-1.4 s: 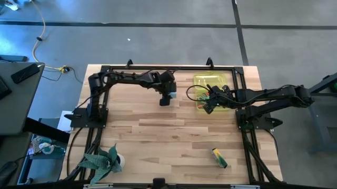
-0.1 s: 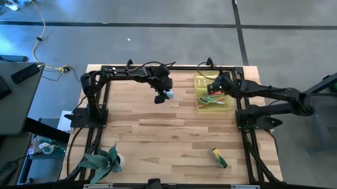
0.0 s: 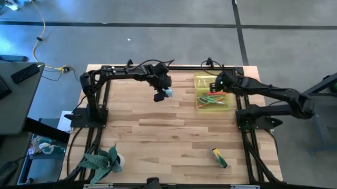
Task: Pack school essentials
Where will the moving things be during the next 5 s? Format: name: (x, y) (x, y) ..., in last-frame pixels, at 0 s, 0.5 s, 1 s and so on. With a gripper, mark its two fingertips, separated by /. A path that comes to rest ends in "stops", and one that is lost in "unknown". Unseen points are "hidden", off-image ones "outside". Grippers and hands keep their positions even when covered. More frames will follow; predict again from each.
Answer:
translucent yellow pencil case: (212, 92) (212, 92) (212, 92) (211, 92) (204, 94) (193, 99) (184, 106) (178, 107) stops
light blue sticky note pad: (167, 93) (166, 93) (166, 93) (164, 92) stops
green-handled scissors: (210, 100) (210, 100) (210, 100) (209, 100) (201, 101) (192, 106) (184, 111) (175, 116) (173, 116) stops
robot's left gripper: (169, 92)/(168, 97) (168, 95)/(167, 100) (167, 93)/(167, 99) (165, 89)/(164, 95) (162, 90)/(162, 96) (162, 89)/(161, 94) stops
robot's right gripper: (216, 85)/(222, 84) (226, 92)/(232, 92) (226, 97)/(233, 96) (226, 101)/(229, 101) (219, 101)/(219, 101) (207, 107)/(207, 107) (202, 111)/(202, 111) (195, 115)/(195, 115) (192, 114)/(192, 114) (193, 115)/(193, 115) (191, 114)/(195, 114)

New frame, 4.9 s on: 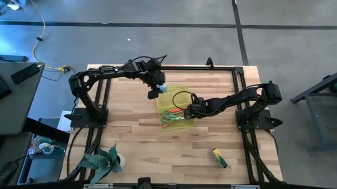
light blue sticky note pad: (161, 88) (167, 97) (172, 105) (177, 112) (179, 113) stops
robot's left gripper: (163, 87)/(162, 93) (165, 91)/(164, 97) (174, 104)/(173, 111) (181, 107)/(181, 114) (182, 110)/(182, 116) (181, 112)/(182, 119) (181, 112)/(182, 121) (184, 111)/(185, 120) (185, 110)/(185, 120) (182, 113)/(182, 123) (181, 112)/(182, 121)
robot's right gripper: (192, 114)/(194, 114) (195, 109)/(199, 109) (203, 99)/(206, 97) (205, 94)/(208, 92) (205, 93)/(209, 91) (205, 93)/(209, 91) (205, 93)/(209, 91) (205, 93)/(209, 91) (205, 93)/(209, 91) (206, 92)/(209, 91) (204, 97)/(208, 95)

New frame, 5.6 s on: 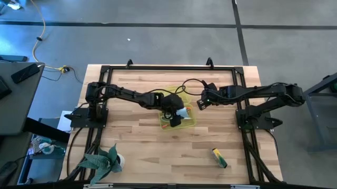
robot's left gripper: (182, 109)/(184, 118) (183, 110)/(184, 119) (183, 112)/(184, 121) (182, 108)/(185, 121) (179, 108)/(178, 122) (171, 107)/(171, 120) (165, 104)/(165, 117) (159, 101)/(159, 115) (159, 101)/(159, 115) (159, 101)/(159, 115) (162, 98)/(161, 113)
robot's right gripper: (204, 99)/(207, 97) (204, 99)/(207, 97) (204, 99)/(207, 97) (204, 99)/(207, 97) (204, 99)/(207, 97) (204, 99)/(207, 97) (200, 97)/(203, 96) (195, 101)/(199, 100) (191, 120)/(194, 118) (194, 127)/(197, 124) (208, 144)/(211, 141)

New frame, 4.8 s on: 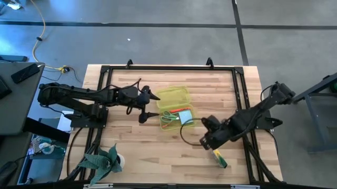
yellow and green crayon box: (220, 158) (220, 158) (220, 158) hidden hidden hidden (182, 135) (180, 125) (180, 116) (182, 112) (183, 114)
robot's left gripper: (160, 100)/(160, 114) (162, 98)/(162, 112) (160, 102)/(160, 116) (161, 105)/(159, 120) (160, 106)/(158, 120) (157, 108)/(155, 121) (155, 109)/(154, 122) stops
robot's right gripper: (206, 137)/(209, 134) (209, 148)/(213, 145) (215, 158)/(223, 154) (215, 160)/(222, 156) (217, 159)/(220, 157) (210, 158)/(212, 157) (189, 147)/(191, 145) (181, 129)/(182, 126) (182, 116)/(182, 114) stops

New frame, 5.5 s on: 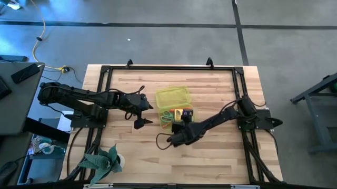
robot's left gripper: (153, 109)/(153, 122) (153, 109)/(153, 122) (152, 110)/(152, 123) (153, 119)/(153, 131) (156, 122)/(157, 134) (159, 119)/(160, 131) (159, 115)/(161, 127) (159, 115)/(161, 126) (159, 114)/(161, 126) (159, 113)/(161, 124) (158, 111)/(161, 123)
robot's right gripper: (182, 121)/(182, 115) (186, 115)/(188, 110) (197, 98)/(201, 93) (196, 90)/(201, 86) (189, 83)/(193, 82) (186, 83)/(191, 82) (186, 86)/(189, 86) stops

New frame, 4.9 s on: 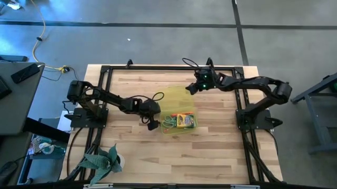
translucent yellow pencil case: (177, 111) (177, 113) (177, 115) (177, 118) (177, 120) (176, 123) (176, 124) (176, 126) (175, 129) (175, 130) (175, 132)
light blue sticky note pad: (187, 122) (188, 124) (188, 126) (186, 129) (184, 132) (184, 133) (183, 134) (183, 134) (183, 134) hidden hidden
yellow and green crayon box: (185, 121) (186, 123) (185, 125) (184, 127) (183, 130) (182, 132) stops
green-handled scissors: (174, 122) (174, 125) (174, 126) (172, 128) (171, 130) stops
robot's left gripper: (158, 111)/(161, 123) (158, 111)/(161, 123) (157, 110)/(160, 122) (156, 110)/(159, 121) (156, 110)/(159, 121) (156, 109)/(159, 121) (153, 108)/(156, 120) (152, 106)/(155, 117) (151, 107)/(153, 119) (149, 108)/(149, 120) (149, 106)/(149, 119)
robot's right gripper: (185, 89)/(189, 87) (186, 91)/(189, 89) (188, 94)/(191, 91) (189, 100)/(191, 97) (190, 106)/(192, 102) (191, 113)/(193, 108) (191, 117)/(193, 111) (192, 123)/(193, 117) (191, 128)/(192, 122) (189, 135)/(189, 129) (190, 140)/(191, 133)

